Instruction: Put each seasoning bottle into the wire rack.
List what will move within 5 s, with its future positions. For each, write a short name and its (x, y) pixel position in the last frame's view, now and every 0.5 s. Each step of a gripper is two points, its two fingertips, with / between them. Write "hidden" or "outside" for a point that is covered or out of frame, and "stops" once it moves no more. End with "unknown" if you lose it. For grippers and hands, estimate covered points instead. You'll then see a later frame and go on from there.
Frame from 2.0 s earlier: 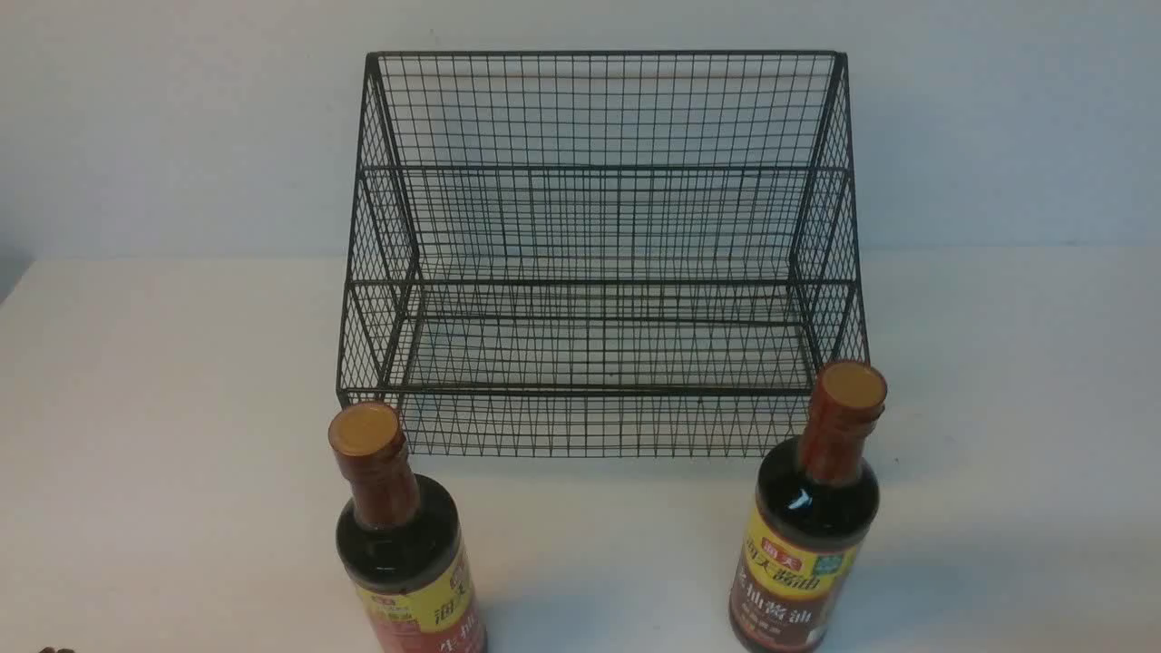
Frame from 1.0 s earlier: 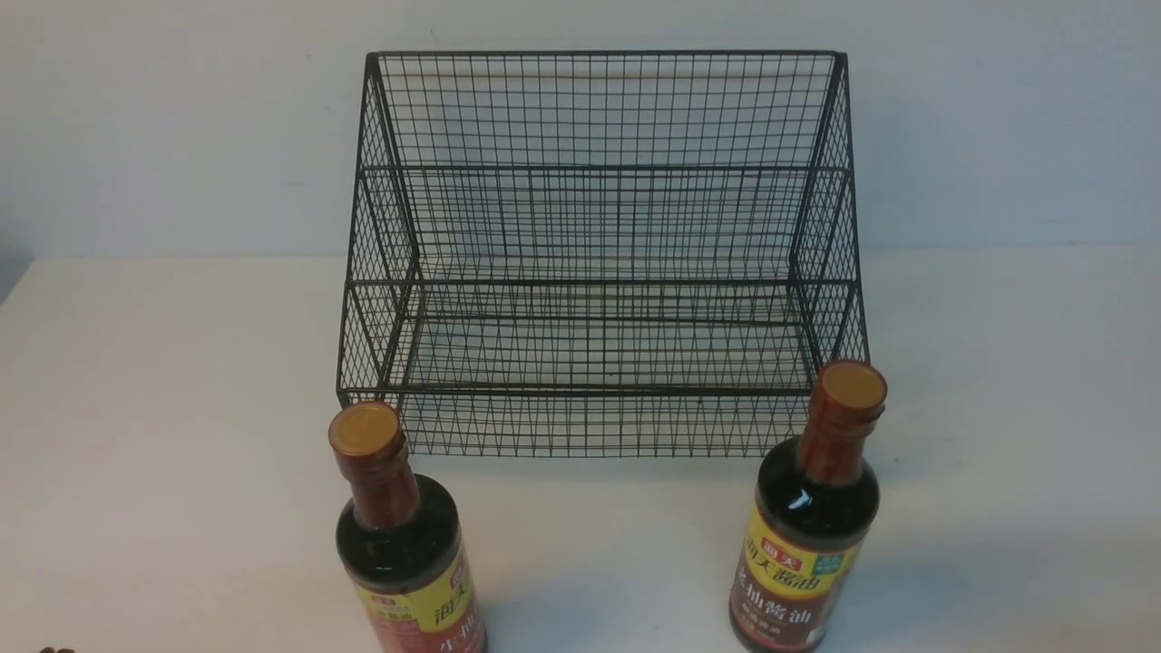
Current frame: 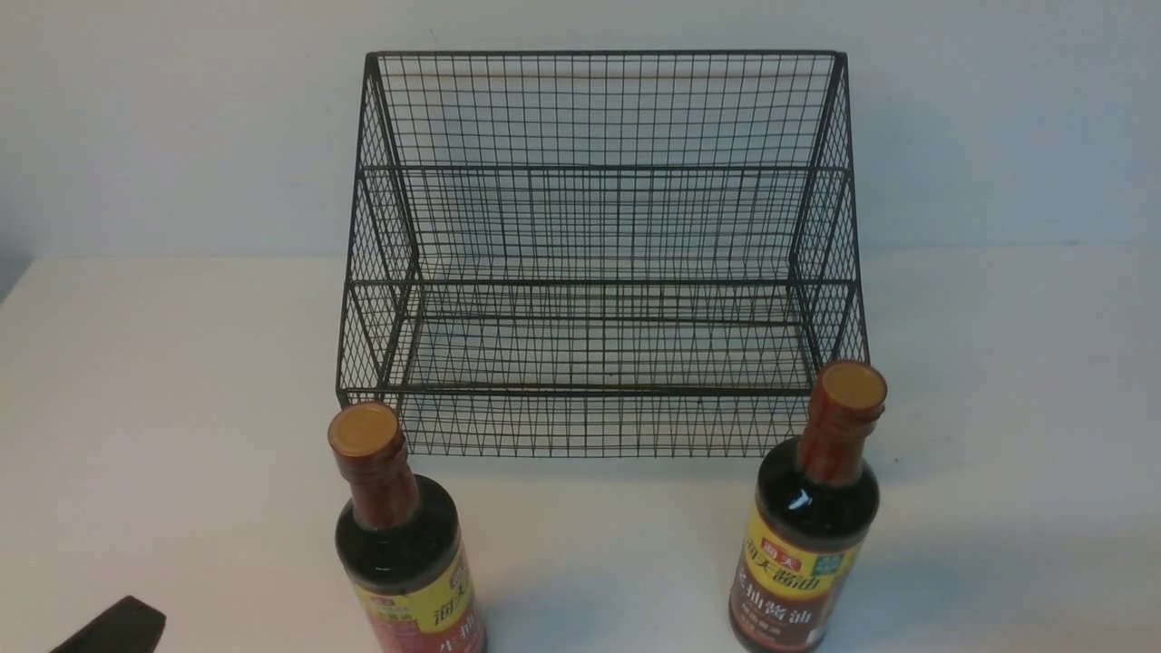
soy sauce bottle with red label: (410, 553) (410, 553) (410, 553) (407, 547) (404, 541) (401, 535) (357, 361) (375, 190) (385, 211) (394, 272) (393, 297)
robot's left gripper: (145, 623)/(145, 623) (219, 560)/(236, 574) (291, 435)/(377, 523) (302, 412)/(386, 480) (337, 421)/(409, 471) (377, 442)/(410, 463) (334, 229)/(372, 262) (333, 21)/(373, 32) (371, 49)/(407, 65) (385, 155)/(418, 172) (385, 190)/(417, 210)

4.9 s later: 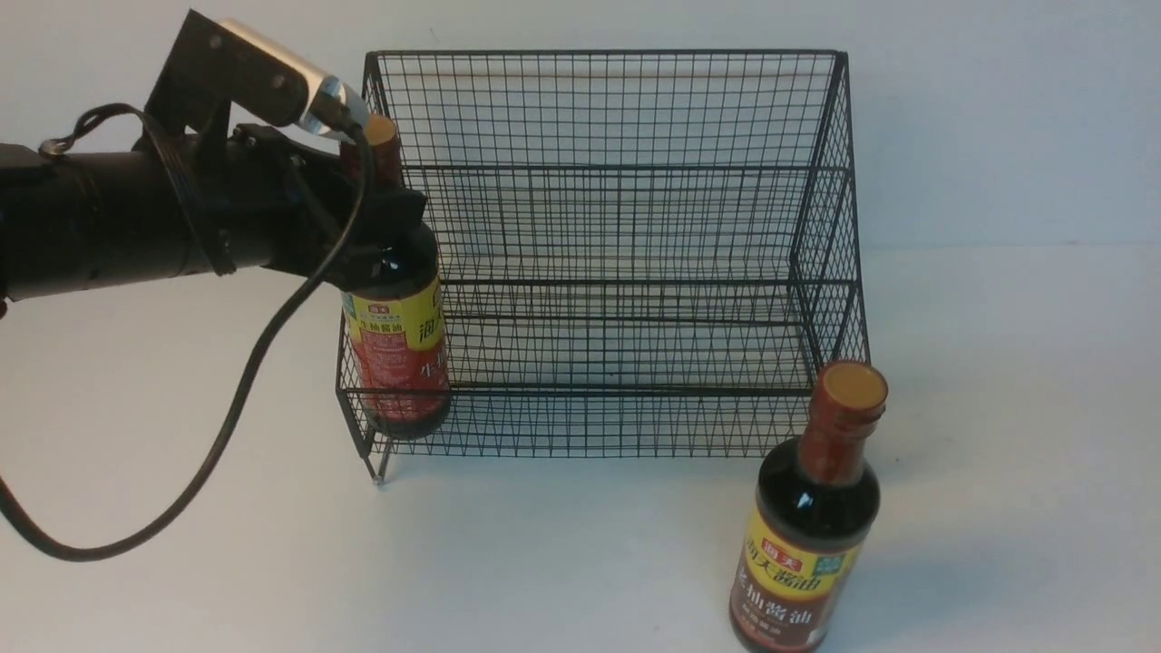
soy sauce bottle with brown label: (807, 521) (807, 521) (807, 521) (807, 521) (807, 521) (807, 521) (807, 521) (807, 511) (807, 500) (807, 488) (779, 332)
robot's left gripper: (386, 182)/(418, 203) (381, 201)/(413, 220) (349, 175)/(413, 205) (247, 109)/(328, 136) (224, 243)/(226, 244) (113, 444)/(113, 444) (112, 454)/(112, 454) (112, 465)/(112, 465) (111, 466)/(111, 466) (111, 472)/(111, 472) (123, 475)/(123, 475)
robot's right gripper: outside outside outside outside outside (925, 412)/(977, 381) (890, 433)/(939, 390) (820, 410)/(894, 331) (791, 444)/(855, 386) (809, 426)/(836, 391) (796, 86)/(830, 53)

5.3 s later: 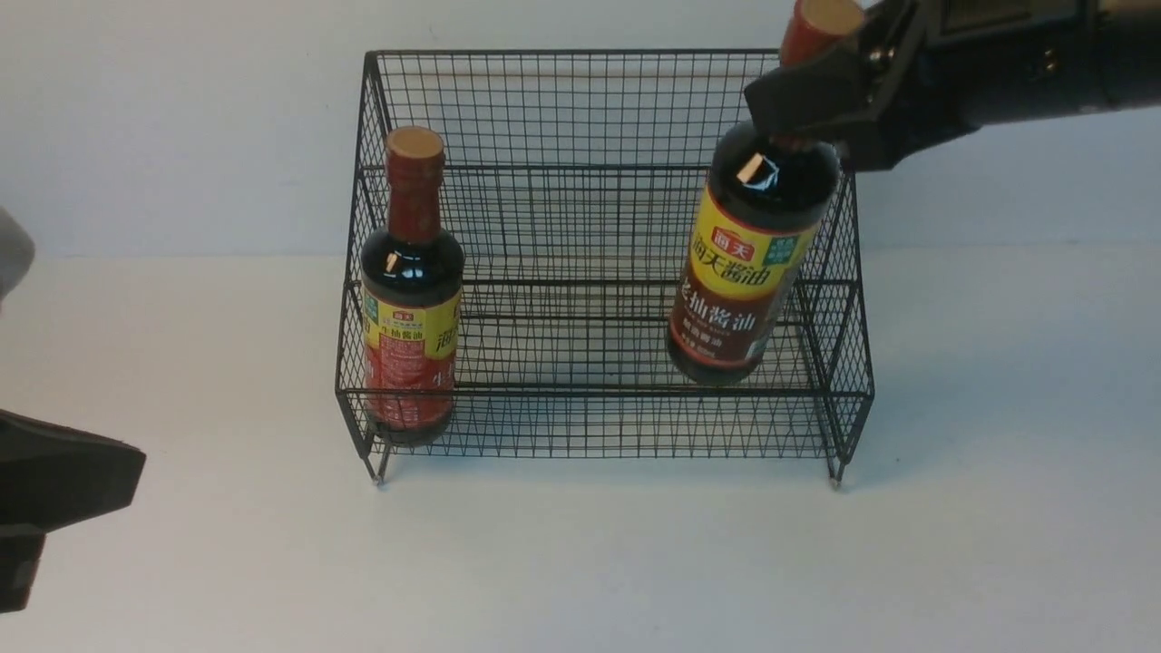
soy sauce bottle with brown label: (758, 216) (786, 267) (784, 300) stops
robot's left gripper: (123, 475)/(123, 475) (123, 475)/(124, 475) (123, 475)/(124, 475) (123, 475)/(124, 475) (123, 475)/(124, 475) (123, 475)/(124, 475) (122, 475)/(122, 475) (104, 479)/(104, 479) (91, 482)/(91, 482) stops
robot's right gripper: (758, 92)/(792, 63) (763, 164)/(793, 133) (773, 208)/(804, 184) (785, 207)/(818, 185) (789, 209)/(823, 187) (790, 199)/(864, 150) (835, 126)/(929, 83) outside outside outside outside

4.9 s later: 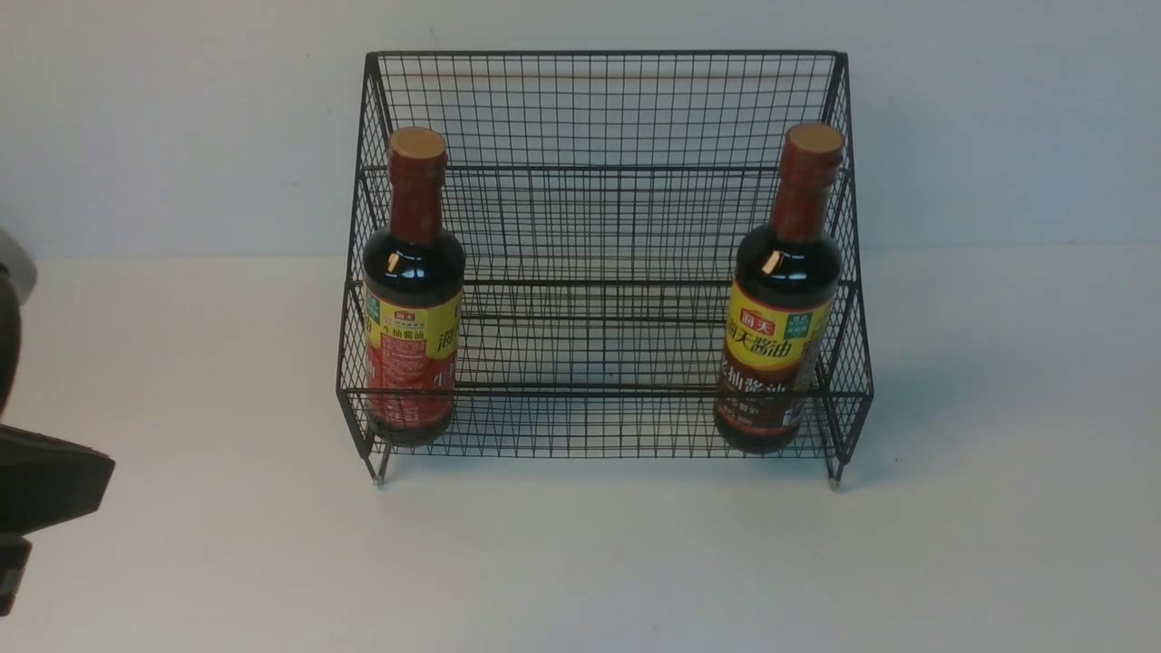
robot's left gripper: (91, 482)/(91, 482) (91, 482)/(91, 482) (107, 479)/(107, 479) (108, 478)/(108, 479) (109, 478)/(109, 478) (109, 478)/(109, 478) outside outside outside outside outside

